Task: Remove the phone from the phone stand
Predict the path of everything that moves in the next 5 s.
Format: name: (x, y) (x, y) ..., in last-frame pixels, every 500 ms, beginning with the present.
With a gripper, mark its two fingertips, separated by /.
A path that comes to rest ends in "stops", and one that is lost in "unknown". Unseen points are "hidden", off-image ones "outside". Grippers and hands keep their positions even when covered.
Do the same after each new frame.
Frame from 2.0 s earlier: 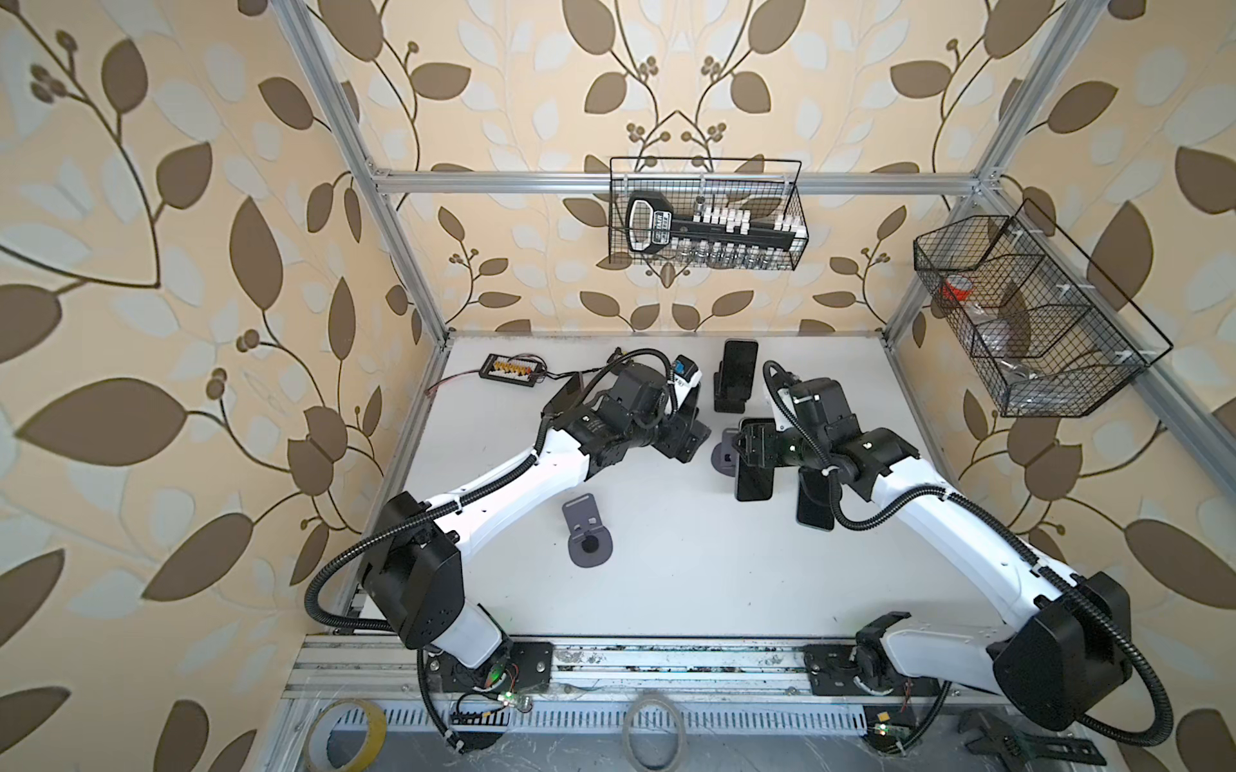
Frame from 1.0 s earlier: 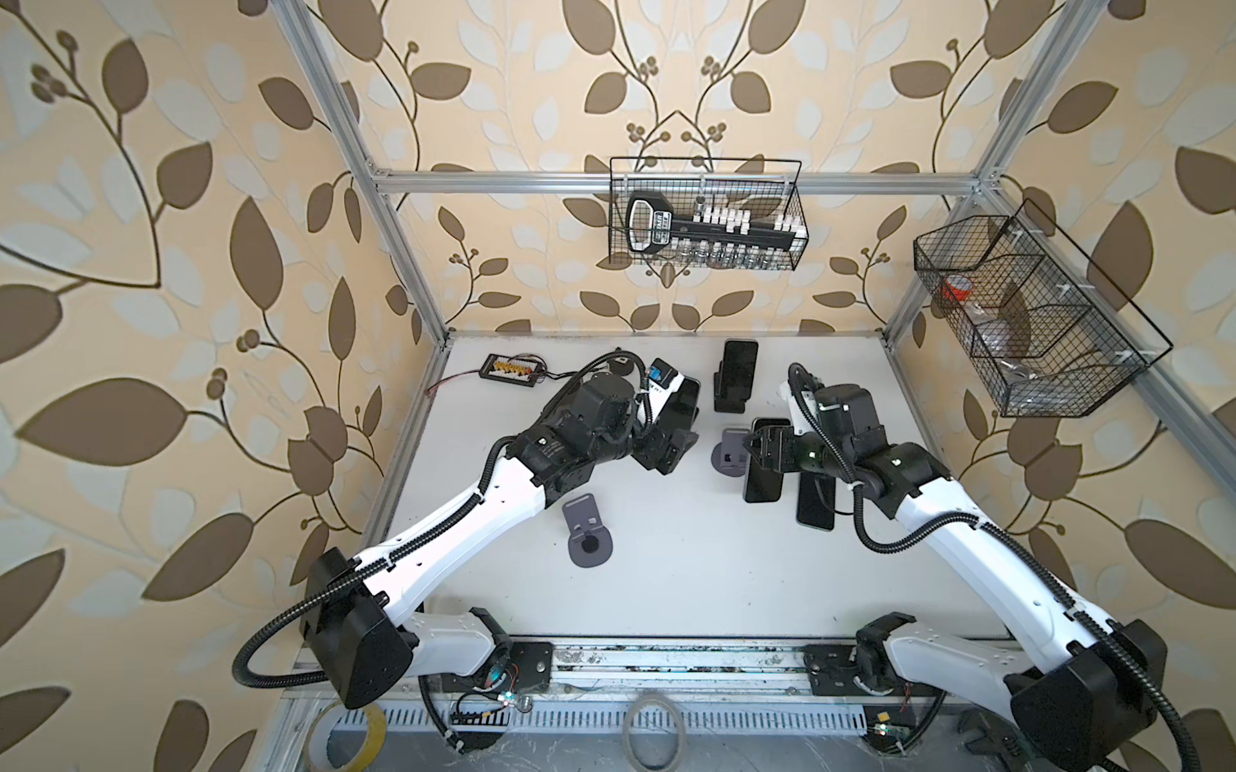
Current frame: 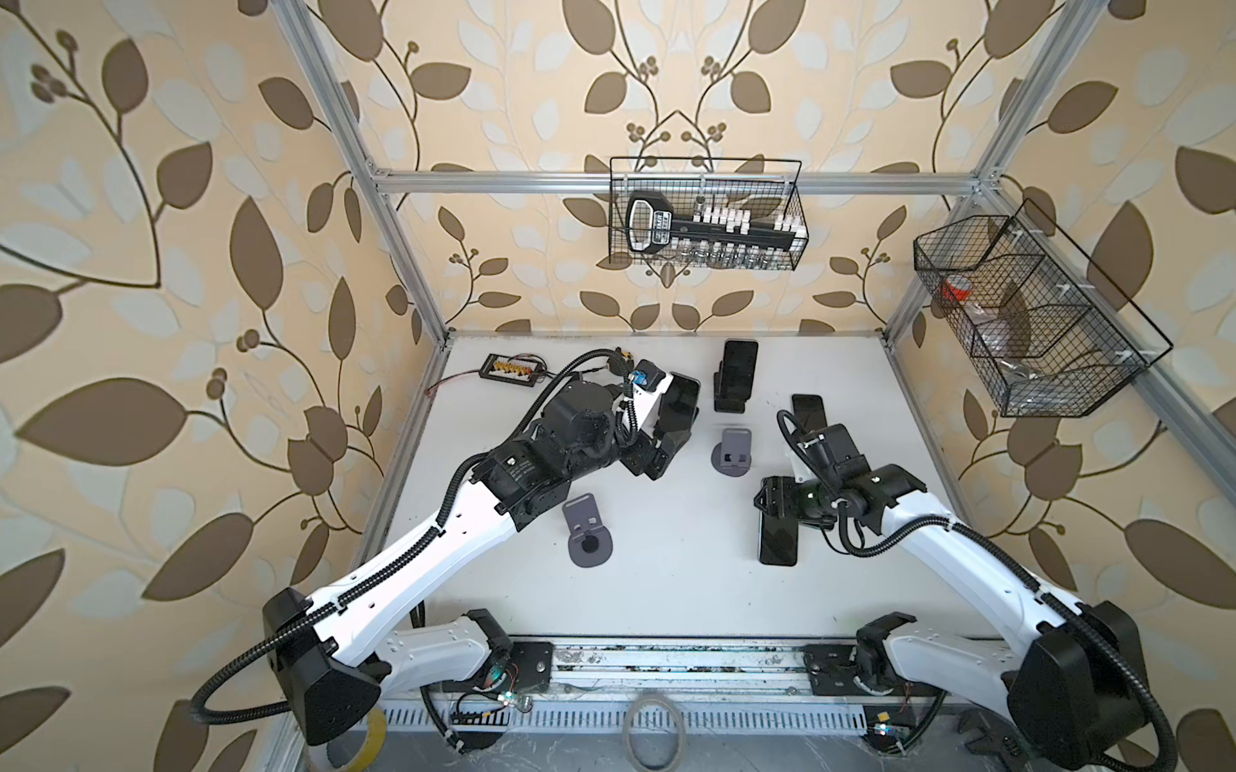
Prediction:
robot's left gripper: (647, 400)/(688, 436) (652, 404)/(692, 442) (655, 408)/(694, 448) (655, 409)/(694, 450) (656, 410)/(695, 453) (658, 411)/(696, 456) (657, 412)/(696, 456) (659, 413)/(696, 458) (662, 415)/(699, 460) stops
robot's right gripper: (757, 503)/(790, 507) (757, 512)/(790, 517) (760, 518)/(794, 522) (760, 523)/(794, 527) (757, 519)/(791, 523) (755, 517)/(790, 522) (752, 514)/(789, 520) (753, 510)/(790, 516) (751, 474)/(789, 480) (730, 442)/(771, 448) (721, 436)/(766, 443)

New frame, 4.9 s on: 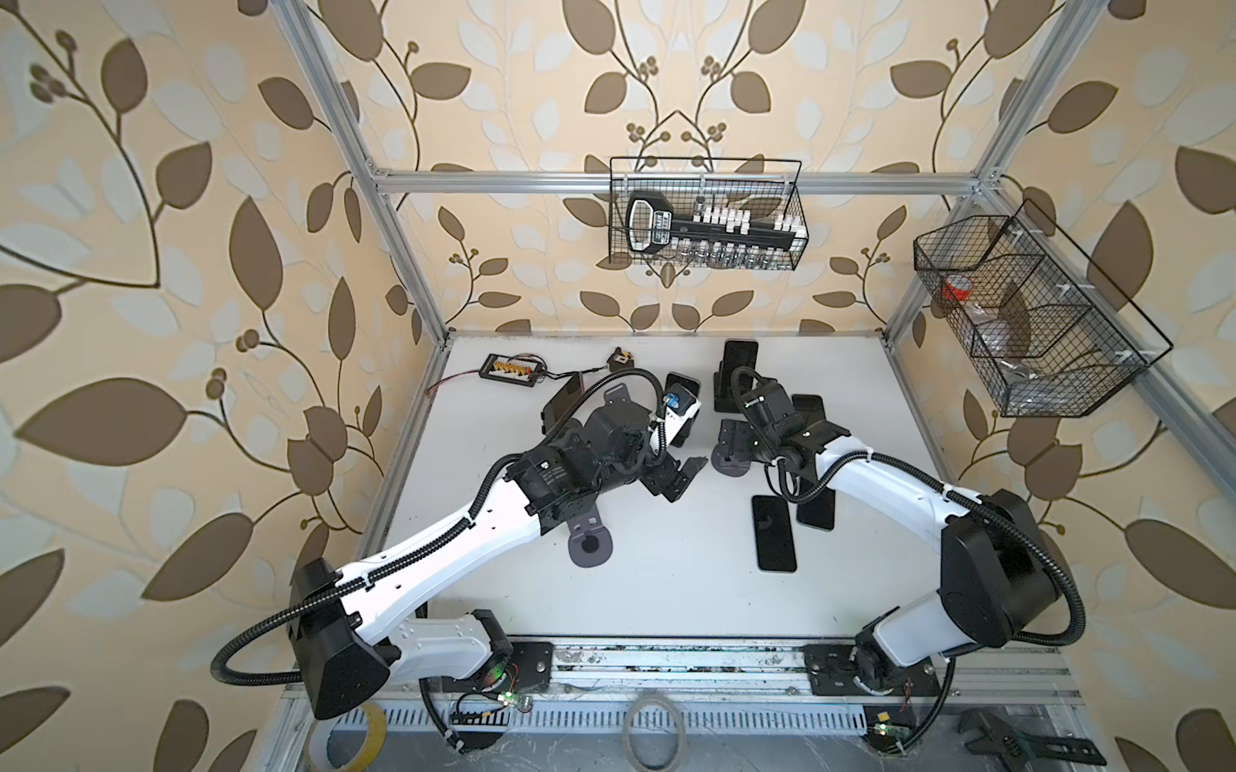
purple-grey phone stand: (732, 452) (732, 452) (732, 452) (732, 452) (728, 453) (698, 468) hidden hidden hidden (637, 486) (637, 486)
robot's left gripper: (664, 422)/(704, 462) (666, 424)/(706, 465) (664, 422)/(705, 463) (666, 423)/(706, 465) (665, 423)/(706, 465) (662, 420)/(703, 461) (644, 421)/(686, 462) (628, 428)/(669, 470) (625, 428)/(666, 470) (628, 416)/(672, 458) (631, 405)/(678, 443)
robot's right gripper: (721, 437)/(767, 444) (718, 432)/(763, 439) (719, 436)/(755, 440) (721, 436)/(750, 438) (720, 438)/(746, 439) (690, 452)/(717, 452) (643, 460)/(669, 457) (624, 473)/(650, 468) (614, 475)/(653, 468) (615, 461)/(656, 453) (636, 430)/(679, 422)

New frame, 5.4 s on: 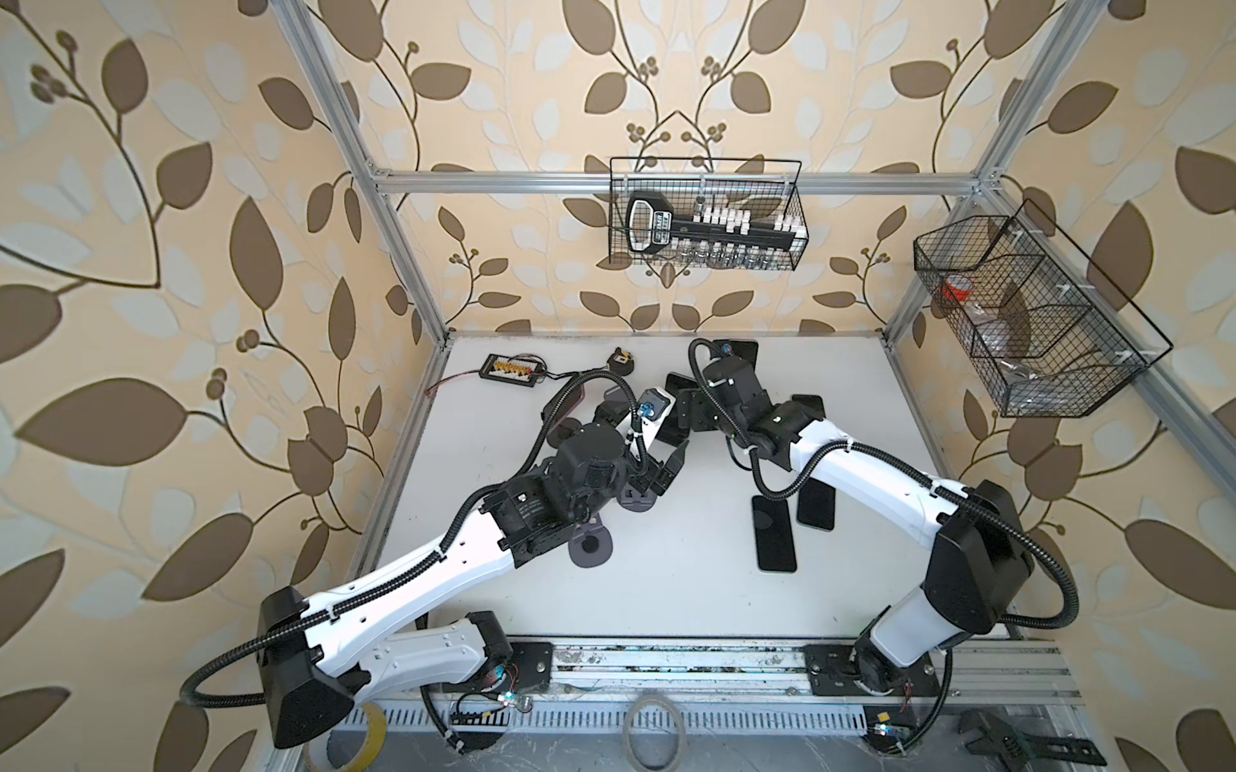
robot's left gripper: (635, 404)/(683, 441) (654, 377)/(702, 405) (661, 388)/(706, 411) stops
robot's right gripper: (678, 400)/(721, 397) (720, 373)/(762, 378) (726, 370)/(765, 375) (725, 357)/(764, 362) (728, 346)/(768, 351) (725, 355)/(766, 358) (724, 349)/(767, 352) (724, 348)/(765, 350) (722, 354)/(761, 355) stops

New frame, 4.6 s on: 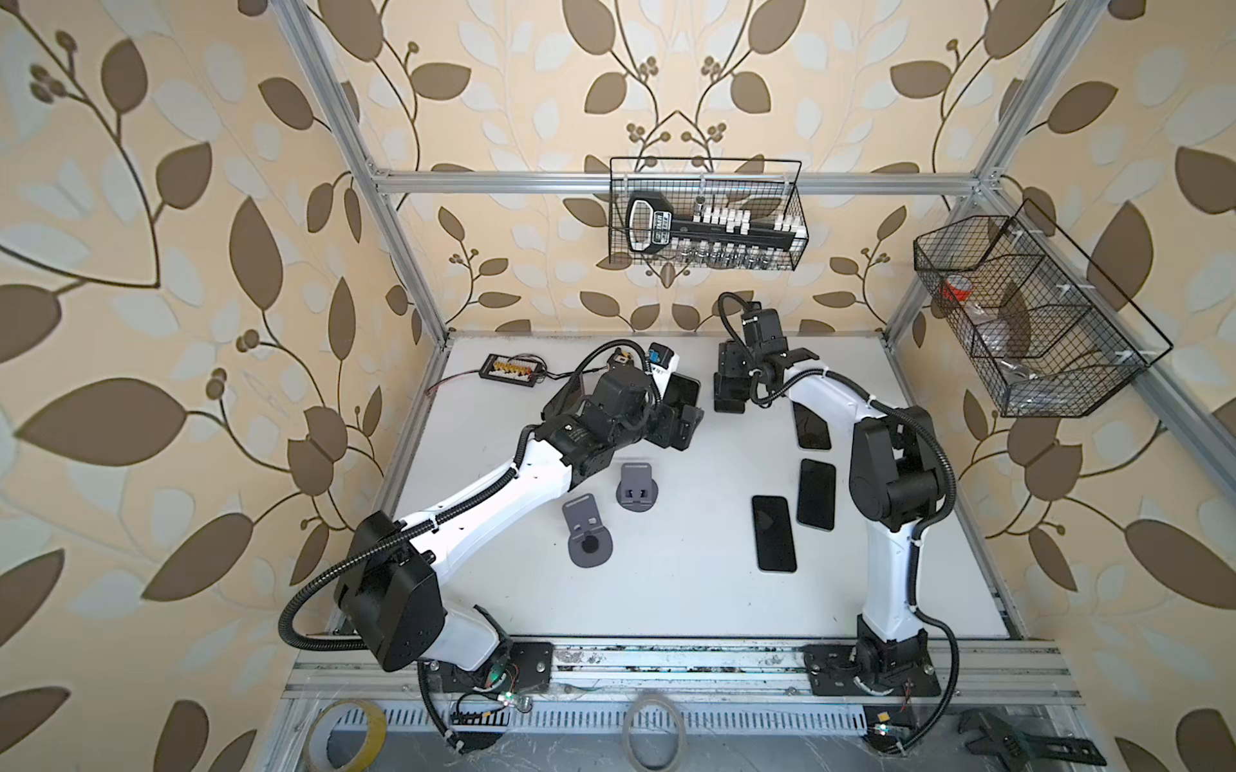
black phone: (738, 369) (738, 369) (738, 369) (738, 368) (738, 367) (739, 365) (745, 370) (749, 385) (747, 397) (740, 403) (740, 413)
robot's left gripper: (656, 395)/(701, 415) (656, 395)/(701, 415) (656, 395)/(701, 415) (657, 396)/(703, 416) (657, 396)/(703, 416) (659, 397)/(704, 417) (664, 399)/(710, 421) (674, 404)/(719, 431) stops
robot's right gripper: (723, 356)/(756, 356) (723, 357)/(753, 357) (723, 357)/(753, 357) (722, 357)/(752, 357) (722, 357)/(752, 356) (725, 349)/(755, 349) (731, 359)/(762, 360) (736, 365)/(767, 368) (733, 383)/(764, 385) (727, 387)/(756, 387) (725, 394)/(753, 391)

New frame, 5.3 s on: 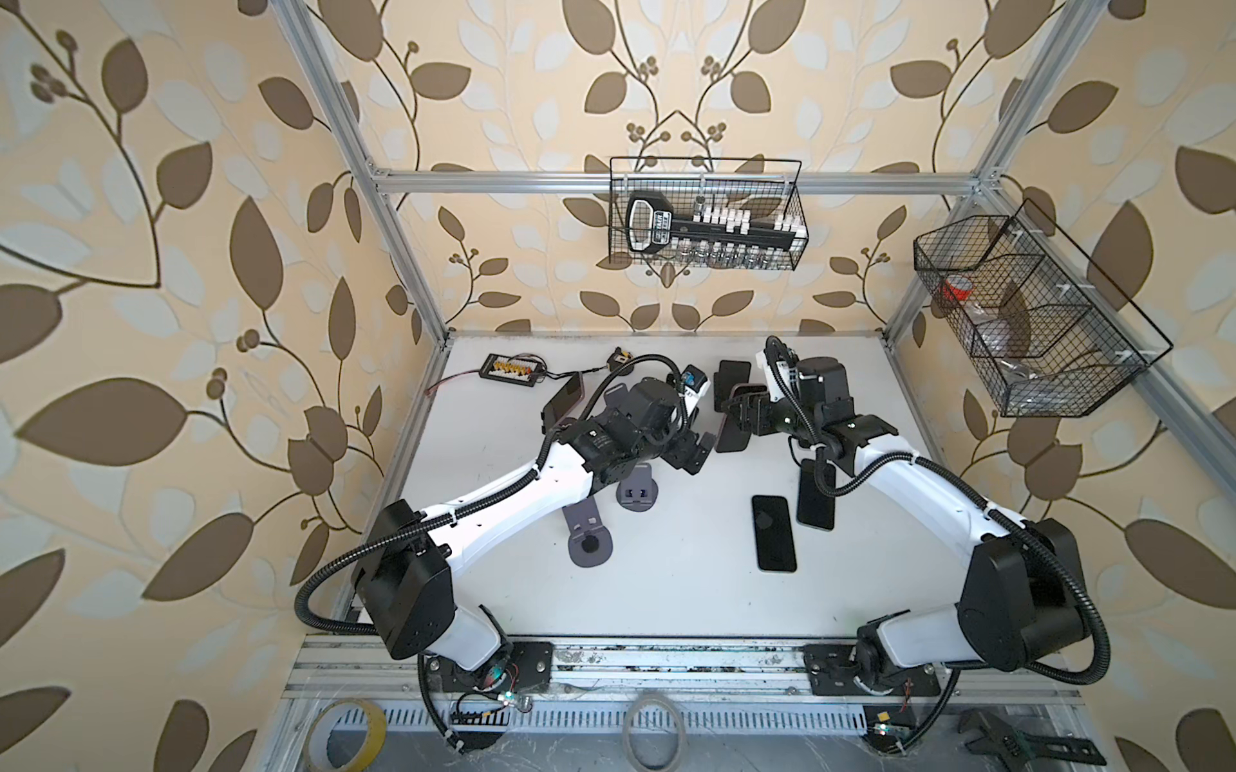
black phone: (740, 419) (736, 423) (745, 419) (778, 404) (784, 408) (778, 419) (774, 429) (771, 439) stops
robot's right gripper: (724, 405)/(751, 402) (720, 407)/(745, 404) (729, 403)/(756, 402) (770, 381)/(798, 385) (770, 391)/(797, 398) (765, 400)/(792, 408) (754, 425)/(782, 433) stops

